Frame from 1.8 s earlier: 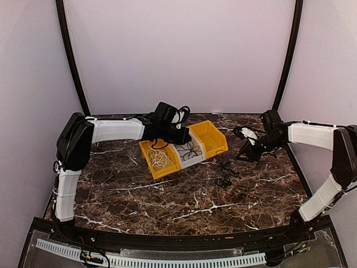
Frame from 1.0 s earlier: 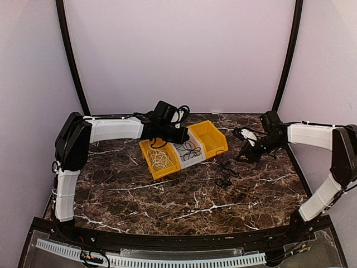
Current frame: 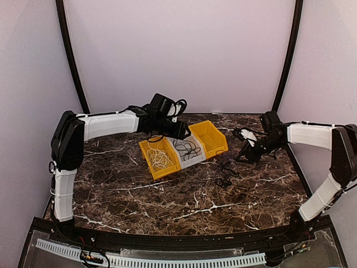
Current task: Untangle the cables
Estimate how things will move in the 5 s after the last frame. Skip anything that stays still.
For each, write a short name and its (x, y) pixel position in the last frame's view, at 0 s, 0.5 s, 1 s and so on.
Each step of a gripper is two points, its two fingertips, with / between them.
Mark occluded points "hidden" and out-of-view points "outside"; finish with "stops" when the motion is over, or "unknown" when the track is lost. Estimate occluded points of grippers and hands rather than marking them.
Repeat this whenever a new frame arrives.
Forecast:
robot's left gripper: (182, 133)/(191, 135) (189, 140)/(198, 142) (194, 149)/(197, 150) (189, 142)/(191, 142) (196, 135)/(206, 137) (203, 127)/(213, 130) (204, 131)/(213, 133) (205, 132)/(214, 134) (205, 133)/(214, 136) (205, 136)/(214, 138) (204, 139)/(213, 141)
robot's right gripper: (237, 160)/(240, 154) (236, 161)/(240, 155) (236, 161)/(240, 155) (237, 162)/(240, 156) (240, 173)/(241, 164) (238, 181)/(238, 174) (239, 177)/(239, 177) (241, 187)/(240, 177) (240, 185)/(239, 175) (236, 178)/(236, 178) (232, 173)/(233, 166)

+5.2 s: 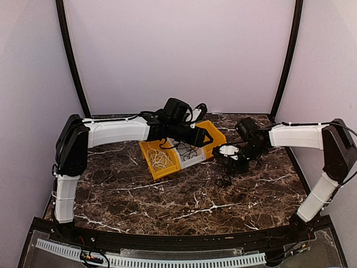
thick black cable: (226, 175) (226, 175) (226, 175) (226, 174) (228, 164) (230, 153) (230, 150) (224, 131) (225, 113) (228, 98) (227, 83)
thin dark blue cable: (225, 162) (225, 162) (225, 162) (225, 162) (228, 162) (231, 166) (232, 170) (222, 163) (216, 153) (217, 145) (217, 141)
robot's left gripper: (204, 139)/(213, 141) (203, 141)/(211, 143) (203, 142)/(211, 144) (204, 141)/(212, 143) (222, 148)/(229, 155) (229, 143)/(233, 146) (230, 141)/(231, 141) (231, 105)/(232, 105) (235, 77)/(235, 77) (235, 68)/(236, 68) (233, 52)/(233, 52)
robot's right gripper: (228, 173)/(229, 165) (223, 167)/(226, 160) (221, 170)/(224, 165) (224, 167)/(224, 167) (230, 139)/(230, 138) (230, 120)/(230, 119) (236, 125)/(236, 122) (233, 158)/(234, 148) (226, 158)/(226, 149) (222, 151)/(222, 150) (230, 154)/(230, 146)

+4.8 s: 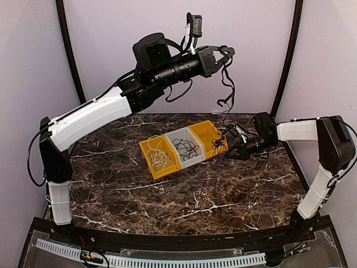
thick black cable: (227, 83) (227, 83) (226, 82) (226, 79) (224, 73) (224, 73) (225, 75) (232, 83) (195, 80) (203, 102) (192, 111)
thin dark blue cable: (218, 141) (214, 143) (211, 143) (214, 142) (214, 141) (215, 141) (219, 140) (246, 154) (254, 161) (254, 163) (251, 165)
robot's left gripper: (233, 52)/(234, 52) (233, 52)/(233, 52) (233, 52)/(234, 52) (233, 50)/(233, 50) (229, 38)/(230, 38) (230, 42)/(230, 42) (231, 43)/(231, 43) (228, 42)/(228, 42) (208, 20)/(209, 20) (197, 63)/(197, 63) (193, 85)/(193, 85)
robot's right gripper: (225, 156)/(225, 156) (235, 156)/(233, 138) (217, 160)/(216, 144) (217, 144)/(217, 144) (242, 147)/(242, 147) (235, 147)/(236, 127) (218, 152)/(218, 151) (245, 158)/(245, 157) (252, 160)/(252, 160) (249, 161)/(249, 160) (249, 163)/(249, 163)

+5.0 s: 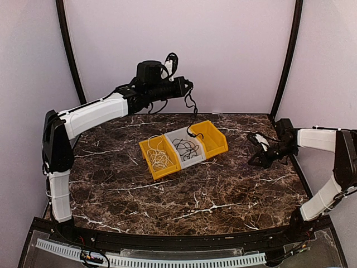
thick black cable: (192, 112) (192, 109) (189, 115) (183, 139) (185, 145) (185, 146) (185, 146) (185, 147) (188, 147) (184, 149) (183, 149)
thin dark blue cable: (251, 165) (251, 165) (251, 166) (250, 168) (249, 169) (249, 169) (249, 169) (249, 169) (249, 169) (246, 175) (245, 178)
robot's left gripper: (193, 85)/(193, 85) (193, 77)/(194, 77) (185, 87)/(186, 87) (184, 122)/(184, 122) (188, 136)/(191, 135) (180, 131)/(191, 130) (179, 121)/(190, 123) (193, 132)/(202, 130) (199, 140)/(202, 139) (194, 146)/(196, 145) (195, 147)/(202, 146)
robot's right gripper: (249, 163)/(249, 163) (249, 164)/(249, 163) (249, 164)/(249, 164) (248, 166)/(248, 165) (248, 167)/(248, 166) (248, 167)/(248, 166) (248, 167)/(248, 167) (248, 167)/(248, 167) (248, 167)/(248, 167) (245, 172)/(246, 168) (245, 162)/(247, 157)

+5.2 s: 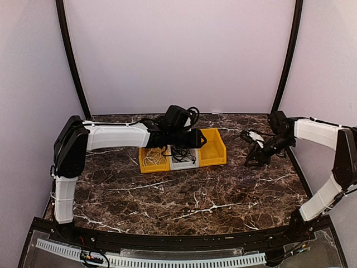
thin dark blue cable: (245, 179) (245, 179) (245, 179) (246, 159) (250, 150) (247, 128) (249, 102) (253, 93) (263, 72) (275, 66) (264, 85)
robot's left gripper: (198, 142)/(206, 141) (206, 138)/(213, 138) (219, 149)/(226, 150) (227, 151)/(234, 154) (241, 144)/(249, 147) (235, 164)/(241, 166) (232, 171)/(238, 173) (233, 176)/(233, 176) (219, 183)/(219, 183) (200, 187)/(202, 188) (215, 162)/(224, 167)
robot's right gripper: (245, 165)/(247, 160) (247, 171)/(249, 165) (250, 173)/(250, 172) (250, 149)/(250, 149) (247, 136)/(247, 135) (254, 101)/(254, 100) (271, 51)/(271, 50) (268, 33)/(268, 32) (281, 5)/(282, 5) (287, 7)/(287, 7) (278, 32)/(278, 32)

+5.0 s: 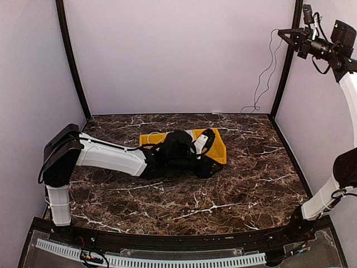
thin dark blue cable: (264, 85) (268, 85) (267, 82) (265, 81) (265, 82) (264, 73) (252, 80) (235, 94) (219, 119) (209, 141) (207, 150)
robot's left gripper: (214, 163)/(222, 168) (231, 143)/(240, 150) (245, 152)/(253, 158) (245, 142)/(251, 144) (247, 142)/(247, 142) (226, 169)/(226, 169) (203, 174)/(203, 174) (191, 173)/(191, 173) (179, 177)/(184, 179) (177, 179)/(181, 180) (176, 176)/(180, 178)
robot's right gripper: (278, 33)/(278, 33) (281, 30)/(281, 29) (282, 28)/(282, 28) (283, 28)/(283, 27) (282, 30)/(282, 29) (289, 8)/(289, 8) (284, 15)/(284, 15) (255, 34)/(255, 34) (227, 66)/(227, 66) (215, 103)/(215, 103) (209, 131)/(209, 131)

